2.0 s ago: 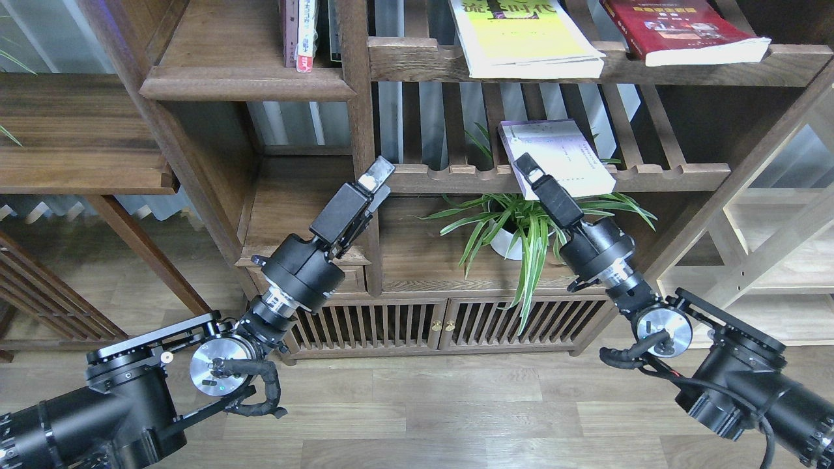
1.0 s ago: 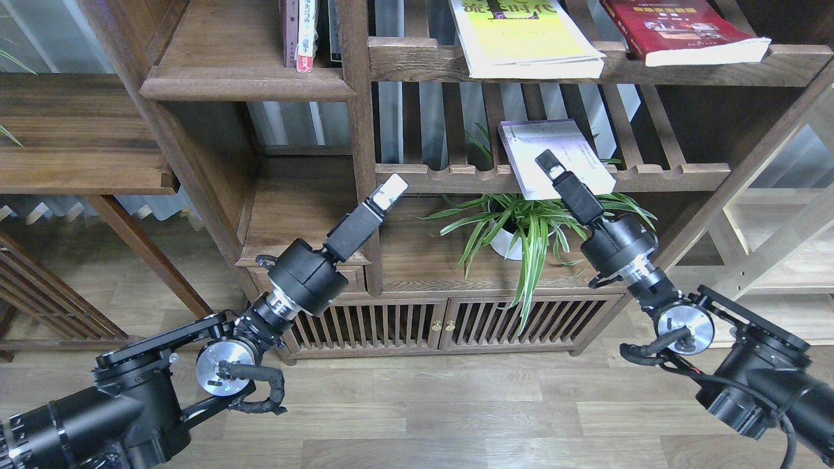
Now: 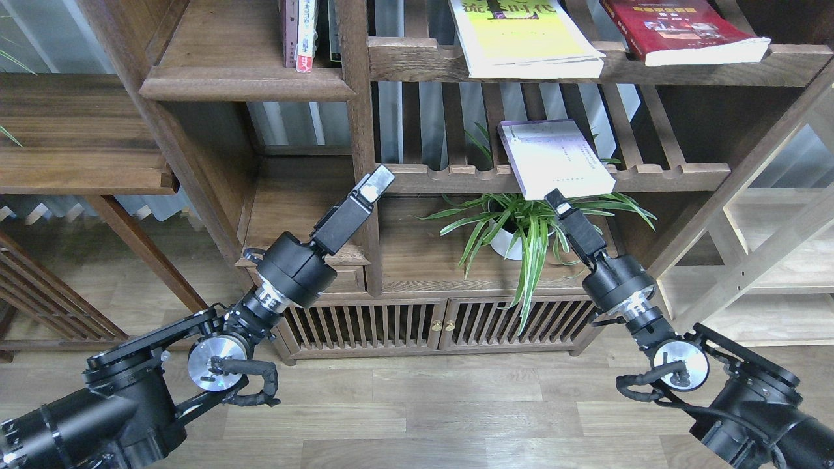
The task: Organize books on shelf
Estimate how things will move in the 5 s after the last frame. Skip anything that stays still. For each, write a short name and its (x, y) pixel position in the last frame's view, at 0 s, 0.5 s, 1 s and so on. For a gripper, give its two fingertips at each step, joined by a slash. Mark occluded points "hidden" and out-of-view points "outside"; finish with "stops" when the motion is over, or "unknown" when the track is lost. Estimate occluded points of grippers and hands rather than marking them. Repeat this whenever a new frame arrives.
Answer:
robot's left gripper: (360, 150)/(413, 202) (337, 141)/(393, 189) (318, 132)/(377, 177) (288, 119)/(350, 161) (279, 119)/(341, 160) stops
robot's right gripper: (583, 187)/(534, 220) (562, 188)/(511, 217) (563, 200)/(513, 226) (569, 197)/(521, 219) (576, 191)/(528, 209) (581, 184)/(534, 198) (576, 190)/(530, 203) (576, 178)/(531, 191) (573, 174)/(536, 185) (556, 170)/(550, 172) (553, 164)/(551, 165)

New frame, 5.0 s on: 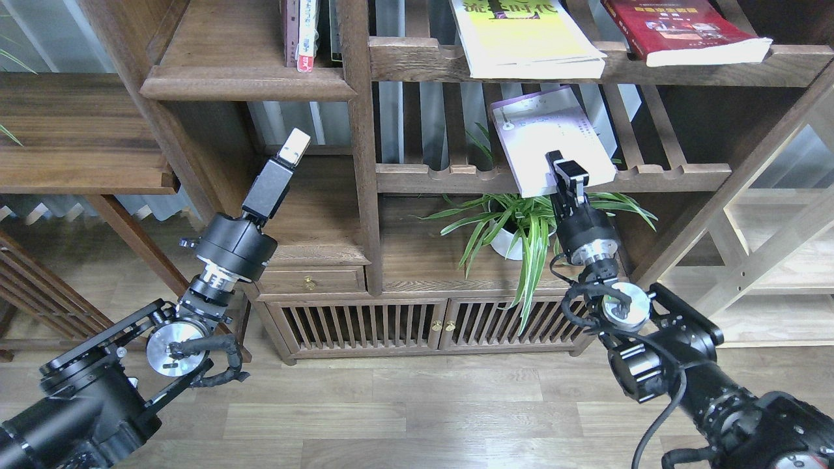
pale lavender book: (553, 142) (536, 176) (508, 180) (437, 209) (377, 223) (354, 243) (347, 249) (347, 249) (349, 246) (344, 238) (317, 230)
robot's left gripper: (275, 119)/(338, 160) (280, 121)/(342, 162) (310, 171)/(365, 215) (345, 219)/(393, 263) (337, 239)/(385, 280) (330, 233)/(378, 273) (323, 236)/(371, 273) (322, 230)/(366, 263) (346, 233)/(362, 245) (348, 228)/(350, 229) (340, 223)/(341, 224)
robot's right gripper: (553, 164)/(551, 164) (537, 198)/(536, 199) (510, 205)/(508, 205) (448, 231)/(446, 232) (389, 246)/(387, 248) (371, 264)/(368, 266) (365, 270)/(362, 273) (364, 270)/(360, 274) (364, 270)/(359, 274) (366, 265)/(356, 273) (387, 253)/(343, 293)

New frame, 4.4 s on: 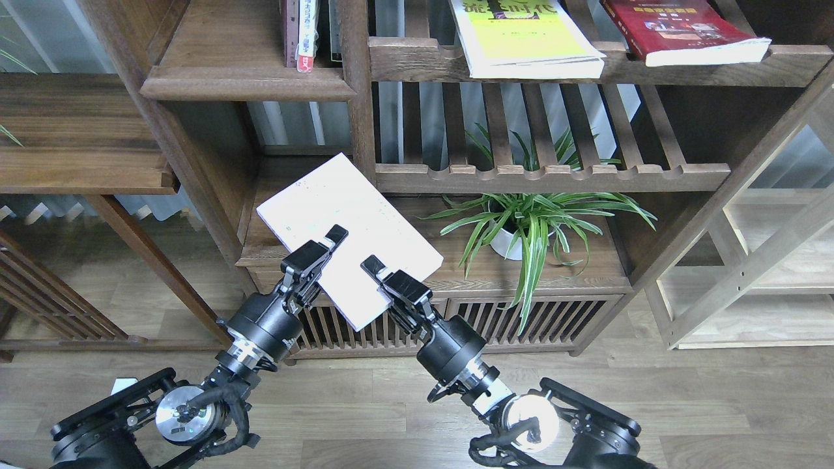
pale lavender book: (349, 240) (322, 232) (294, 223) (211, 194) (159, 151) (175, 121) (172, 63) (148, 29) (140, 15) (134, 6) (126, 3)
robot's left gripper: (348, 229)/(352, 232) (344, 225)/(345, 226) (316, 221)/(318, 222) (220, 192)/(222, 193) (161, 137)/(163, 139) (189, 112)/(190, 115) (169, 42)/(170, 44) outside outside outside outside
robot's right gripper: (364, 266)/(358, 272) (385, 256)/(342, 295) (396, 240)/(352, 277) (419, 229)/(374, 262) (422, 230)/(377, 262) (421, 231)/(376, 263) (424, 233)/(379, 265) (426, 234)/(381, 267) (425, 234)/(381, 267) stops

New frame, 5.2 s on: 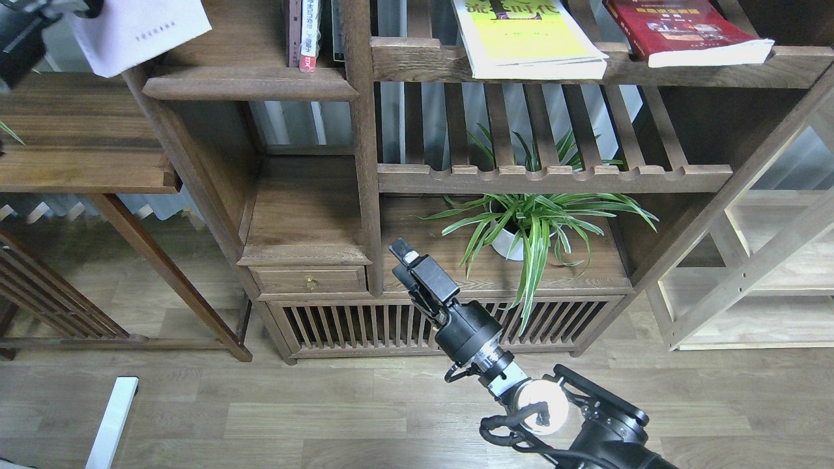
pale lavender book: (128, 3) (155, 3) (176, 3) hidden (206, 1) (223, 3) (233, 5) (244, 7) (259, 11) (275, 15) (265, 17)
yellow-green book: (523, 29) (523, 29) (523, 29) (523, 29) (523, 29) (523, 29) (523, 29) (523, 29) (528, 29) (540, 31) (535, 31)
robot's right gripper: (417, 238)/(373, 273) (410, 236)/(367, 274) (411, 233)/(368, 271) (401, 203)/(358, 243) (402, 200)/(358, 240) (403, 198)/(358, 238) (404, 195)/(359, 235) (405, 197)/(360, 236) (405, 197)/(360, 237) (406, 200)/(361, 239) (404, 205)/(360, 245)

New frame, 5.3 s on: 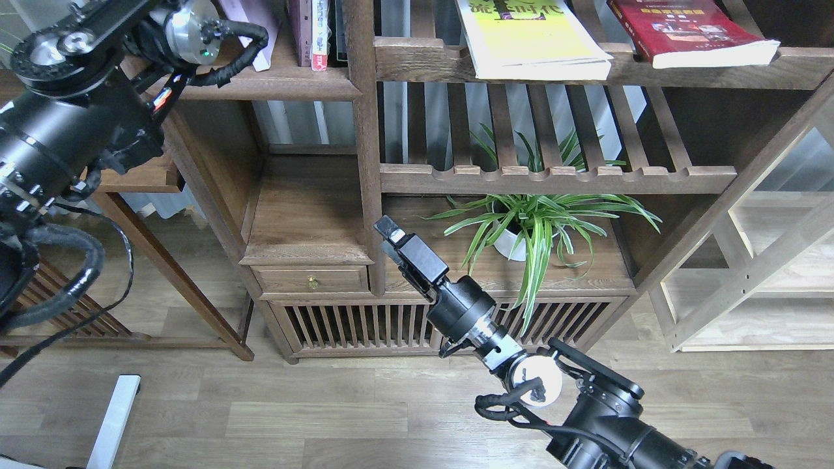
pale lavender book: (250, 18) (235, 21) stops
yellow-green book: (528, 30) (525, 29) (525, 29) (525, 29) (525, 29) (525, 29) (525, 29) (526, 30) (527, 33) (527, 36) (519, 61)
robot's left gripper: outside outside outside outside outside/(282, 53) (308, 72)/(364, 127) (306, 86)/(361, 140) (302, 97)/(356, 150) (299, 104)/(352, 156) (304, 101)/(358, 153) (328, 92)/(385, 143)
robot's right gripper: (404, 211)/(360, 251) (404, 212)/(360, 252) (420, 199)/(375, 236) (447, 183)/(399, 214) (513, 126)/(458, 144) (550, 95)/(493, 109) (549, 64)/(499, 75) (564, 40)/(523, 49) (543, 50)/(527, 54) (544, 74)/(542, 74) (514, 84)/(513, 84)

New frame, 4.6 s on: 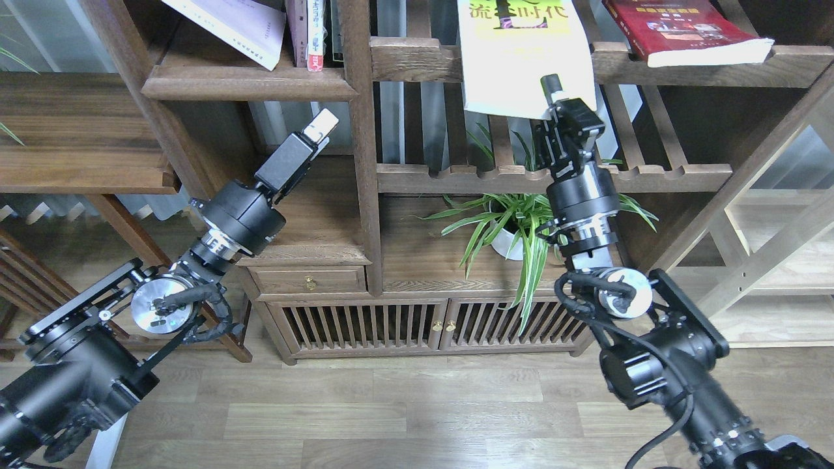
yellow-green book: (525, 43) (516, 68) (508, 93) (497, 106) (477, 121) (458, 135) (450, 141) (452, 139) (469, 140) (467, 106) (355, 36)
robot's left gripper: (309, 97)/(364, 149) (332, 89)/(389, 141) (372, 94)/(428, 146) (391, 126)/(433, 177) (398, 107)/(436, 159) (417, 112)/(452, 167) (451, 156)/(456, 164) (452, 156)/(453, 156) (472, 165)/(472, 166) (459, 144)/(459, 144) (340, 41)/(340, 41)
robot's right gripper: (535, 84)/(533, 85) (520, 109)/(519, 110) (513, 176)/(513, 177) (503, 172)/(503, 172) (483, 185)/(483, 186) (459, 206)/(458, 207) (467, 203)/(465, 204) (485, 198)/(462, 209) (552, 195)/(508, 212) (606, 176)/(559, 186) (603, 164)/(555, 176)

